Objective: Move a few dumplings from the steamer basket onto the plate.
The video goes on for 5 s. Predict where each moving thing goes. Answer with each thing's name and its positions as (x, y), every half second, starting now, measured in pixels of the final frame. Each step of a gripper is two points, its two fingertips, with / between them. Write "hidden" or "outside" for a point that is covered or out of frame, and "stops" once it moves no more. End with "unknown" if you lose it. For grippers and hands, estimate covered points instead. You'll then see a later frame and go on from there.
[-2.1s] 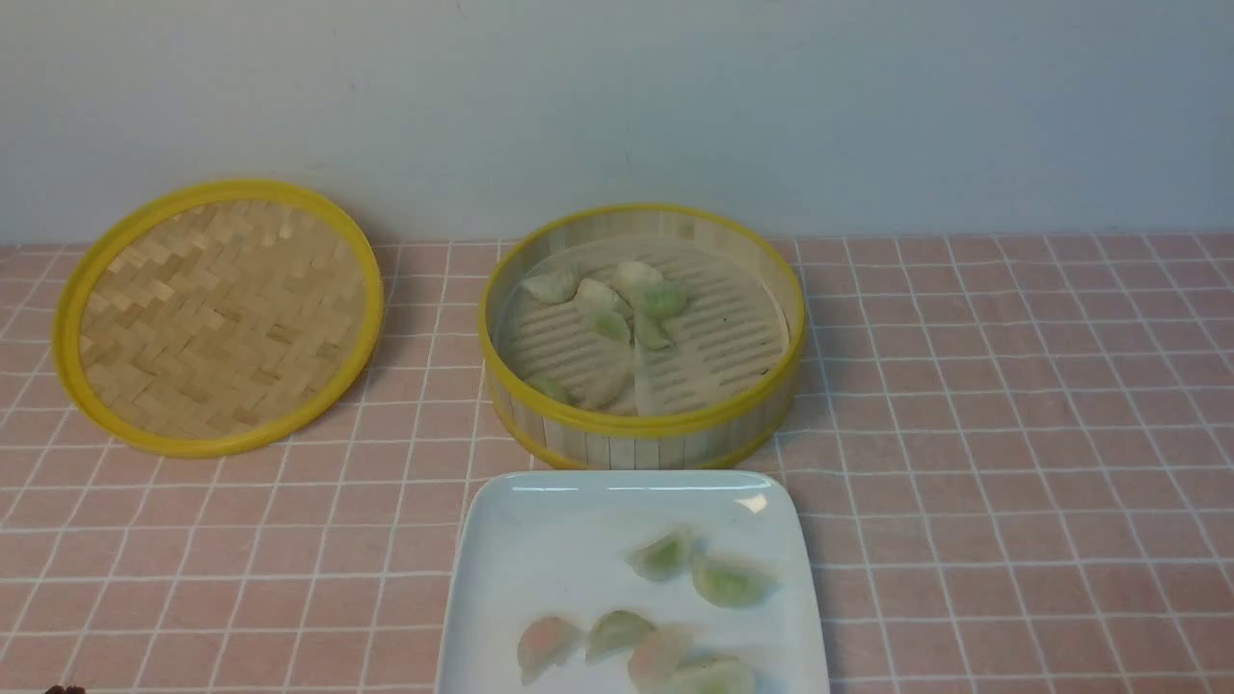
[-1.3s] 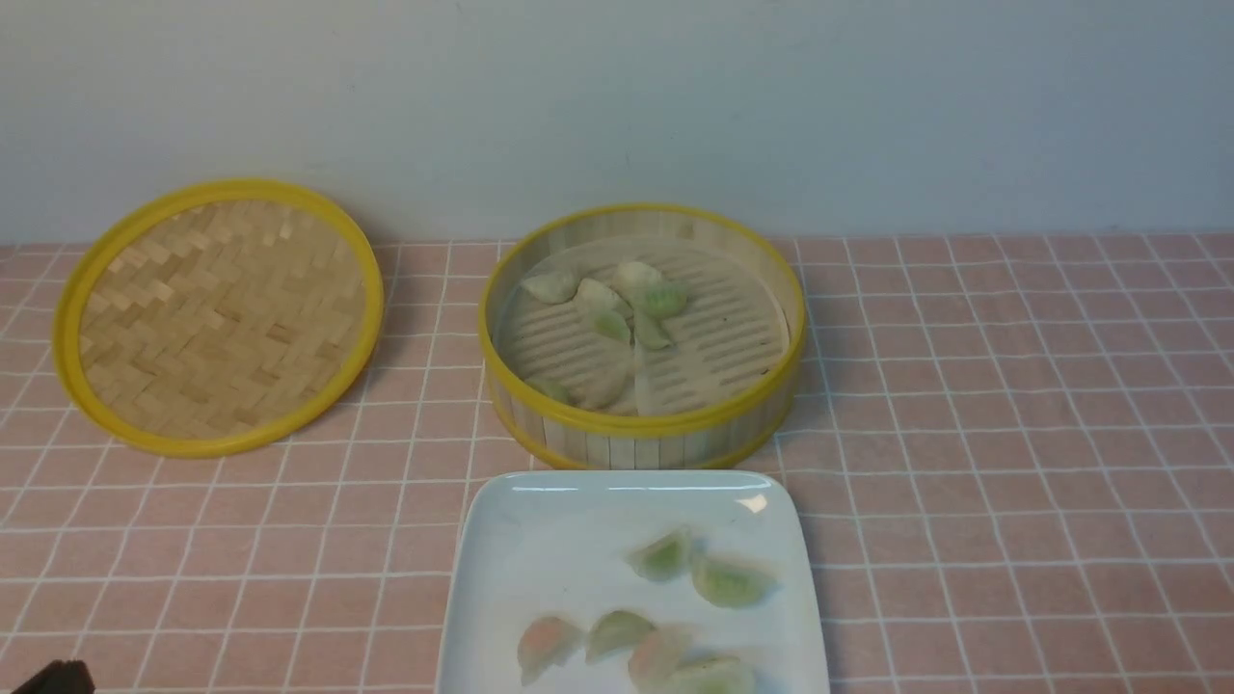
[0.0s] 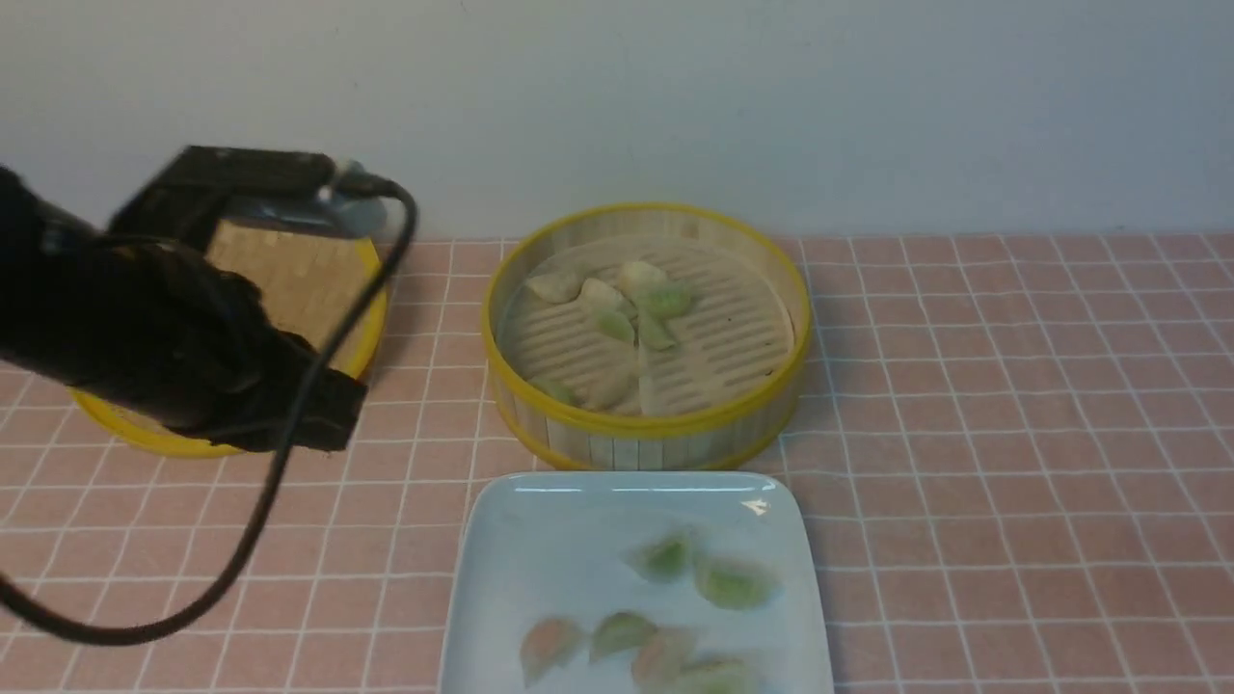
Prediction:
pink dumpling: (609, 389) (604, 389) (605, 387) (596, 339) (511, 482) (557, 585) (573, 598) stops
green dumpling: (654, 332) (650, 332) (650, 332) (650, 332) (650, 332) (650, 332) (650, 332) (651, 329) (654, 324) (676, 317) (746, 360)
robot's left gripper: (351, 431)/(351, 431) (582, 356)/(584, 357) (605, 368)/(644, 391) (604, 341)/(624, 351) (523, 476)/(546, 488) (567, 549)/(606, 573) (535, 417)/(540, 419) (345, 382)/(345, 382) (222, 440)/(222, 440) (211, 434)/(211, 434) (213, 430)/(213, 430)
robot's right gripper: outside (1228, 569)/(1228, 569) (1215, 556)/(1216, 556) (1214, 556)/(1214, 556) (1212, 554)/(1213, 554) (1206, 497)/(1206, 497) (944, 271)/(945, 271) (704, 274)/(719, 270) (628, 341)/(665, 326) (668, 271)/(687, 263) (764, 431)/(788, 424)

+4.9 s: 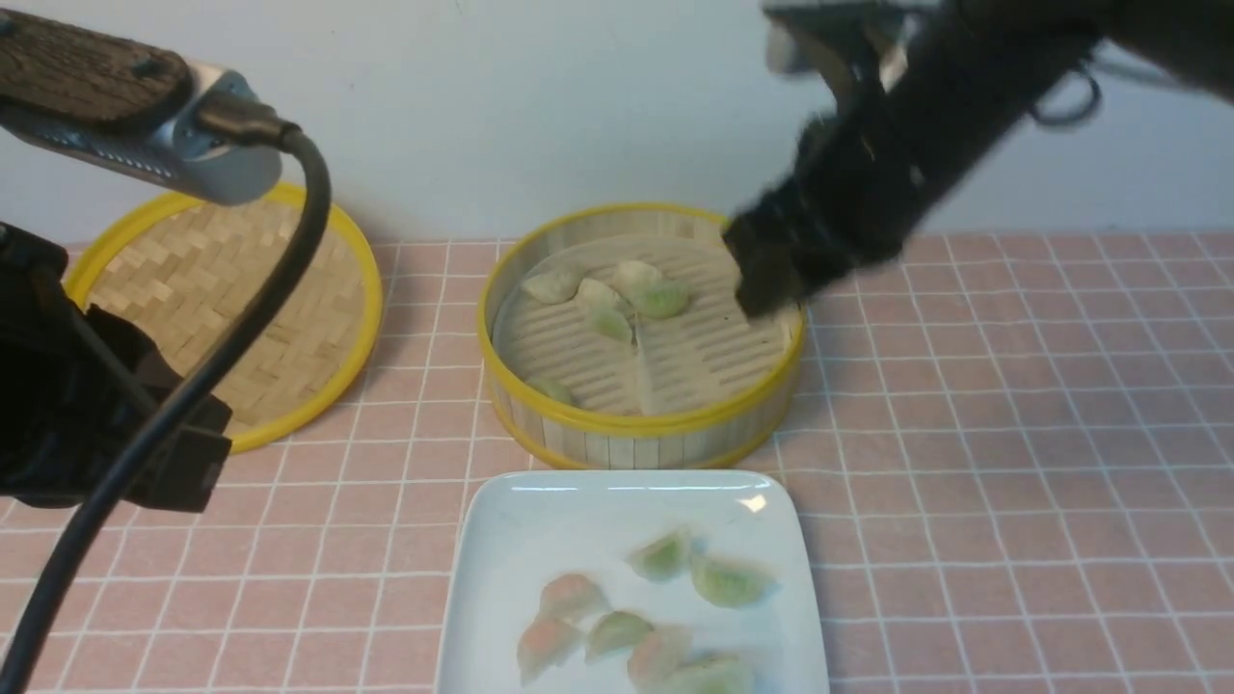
green dumpling: (758, 303) (700, 592) (708, 617) stops
green dumpling: (663, 301) (663, 301) (663, 301) (667, 301) (664, 302) (676, 224) (753, 427) hidden hidden hidden hidden
robot's left gripper: (211, 434)/(211, 434) (225, 416)/(225, 416) (222, 421)/(222, 421) (214, 435)/(214, 435) (214, 436)/(214, 436) (214, 436)/(214, 436) (214, 436)/(214, 436) (234, 424)/(234, 424) (245, 430)/(245, 430) (240, 438)/(240, 438) (306, 340)/(306, 340)
robot's right gripper: (751, 301)/(775, 294) (684, 592)/(713, 576) (651, 348)/(707, 324) (649, 290)/(692, 267) (644, 308)/(677, 282) (652, 217)/(690, 196) (742, 361)/(790, 344) outside outside/(659, 666) (861, 493)/(864, 491) outside

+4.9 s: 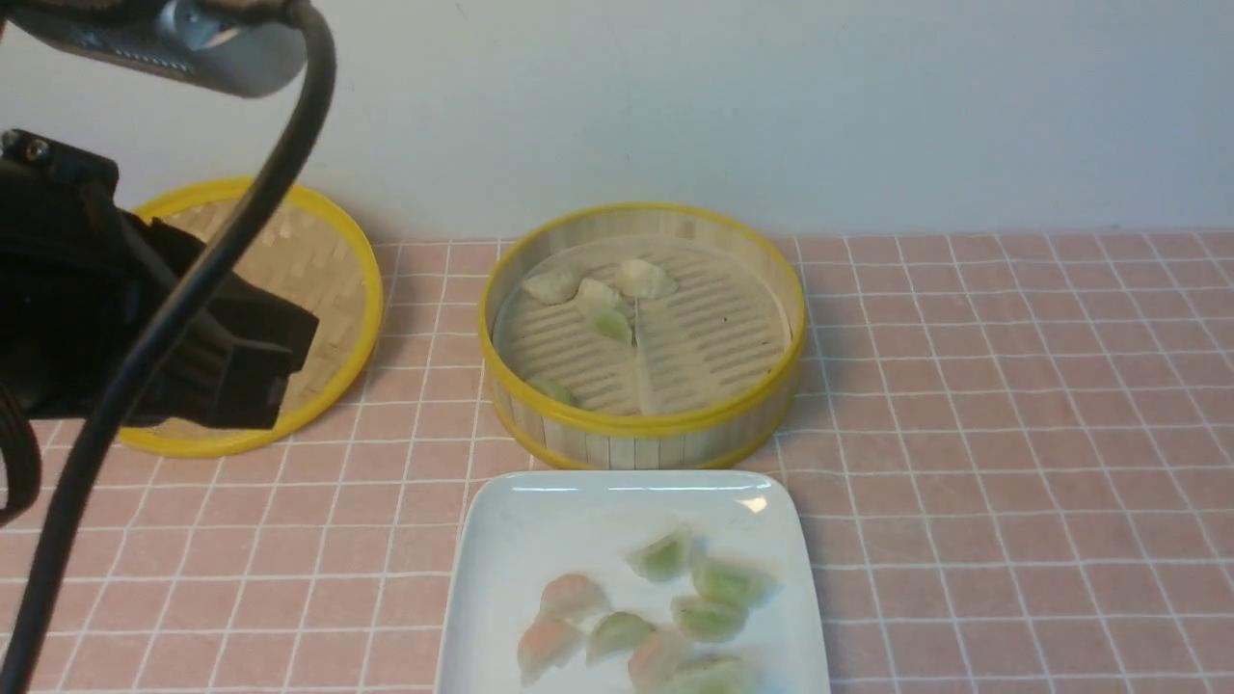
robot's left gripper: (305, 344)/(305, 344) (291, 355)/(291, 355) (111, 537)/(111, 537) (83, 541)/(83, 541) outside outside stops

